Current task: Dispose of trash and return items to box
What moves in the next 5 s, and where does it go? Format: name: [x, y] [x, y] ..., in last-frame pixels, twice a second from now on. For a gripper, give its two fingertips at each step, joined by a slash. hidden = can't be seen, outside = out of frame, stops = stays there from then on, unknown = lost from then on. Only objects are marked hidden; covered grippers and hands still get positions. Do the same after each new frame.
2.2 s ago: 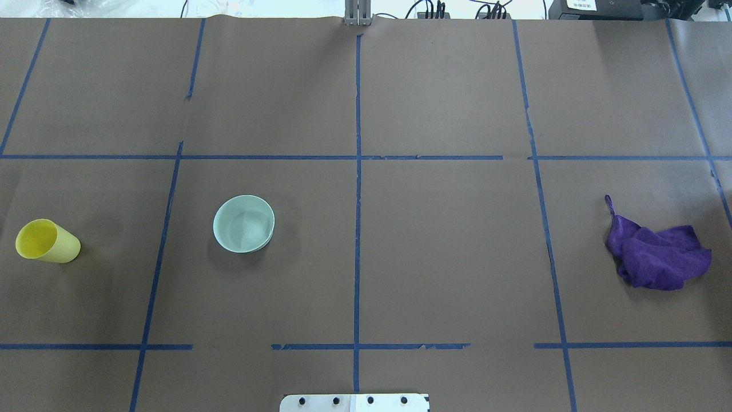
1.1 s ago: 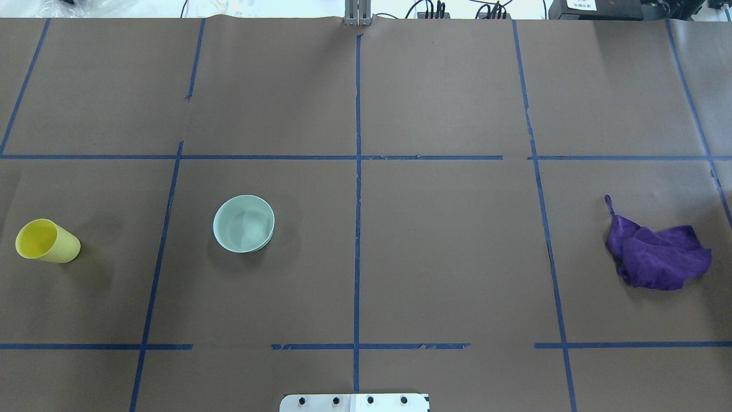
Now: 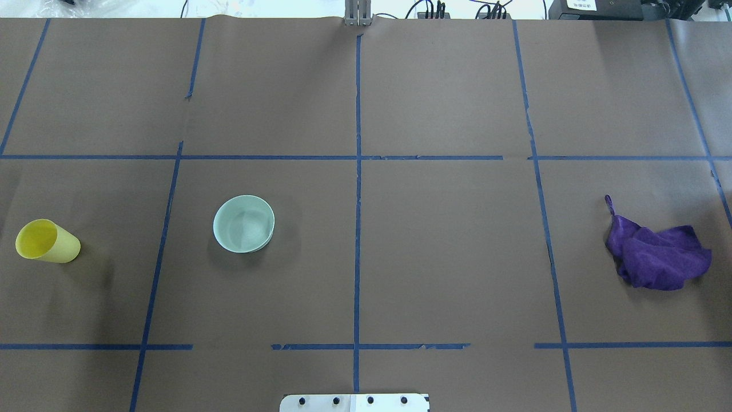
yellow plastic cup: [47, 241] [47, 241] [47, 241] [48, 241] [51, 240] [48, 230] [21, 198] hidden hidden hidden hidden
right gripper: outside outside outside outside outside outside outside outside outside [698, 232]/[730, 242] [663, 250]/[700, 262]

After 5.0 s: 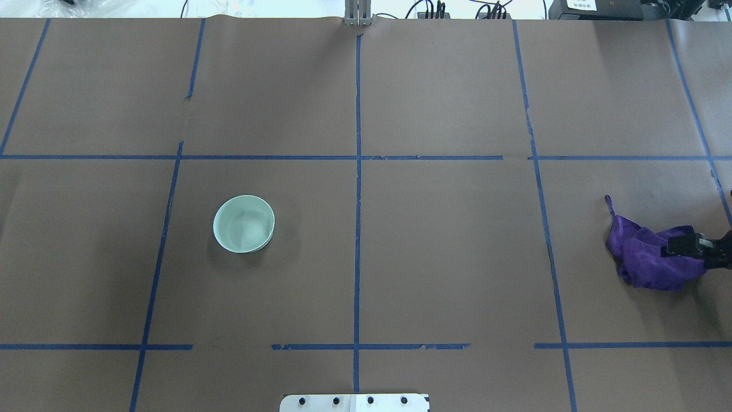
purple cloth: [658, 254] [658, 256] [661, 260] [659, 263] [655, 262] [664, 250] [696, 220] [721, 194] hidden hidden hidden
right gripper: [661, 251]/[699, 263] [660, 266]/[696, 277] [669, 272]/[688, 278] [675, 272]/[682, 276] [679, 267]/[685, 270] [689, 251]/[694, 255] outside outside outside outside outside

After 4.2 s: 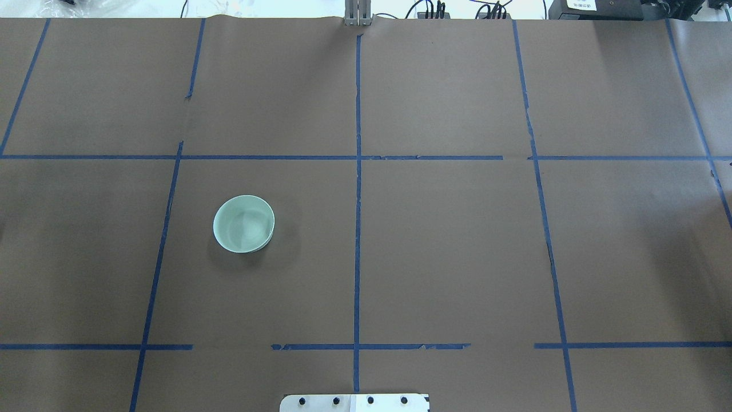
left gripper: outside outside outside outside outside outside outside [101, 154]/[51, 162] [144, 172]/[100, 179] [189, 190]/[152, 197] [230, 210]/[199, 216]

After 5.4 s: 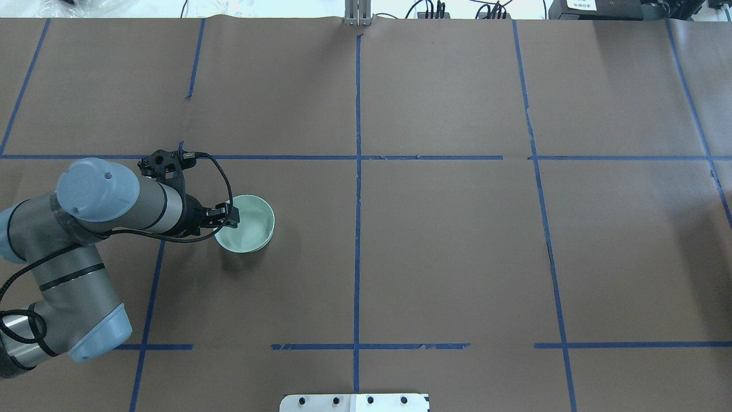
pale green bowl: [244, 223] [244, 223] [242, 219] [172, 190] [95, 163] [3, 142] hidden hidden hidden hidden hidden
left gripper: [238, 220]/[212, 227] [228, 222]/[220, 227] [223, 218]/[217, 224] [150, 189]/[143, 193] [91, 166]/[84, 168] outside outside outside outside outside outside

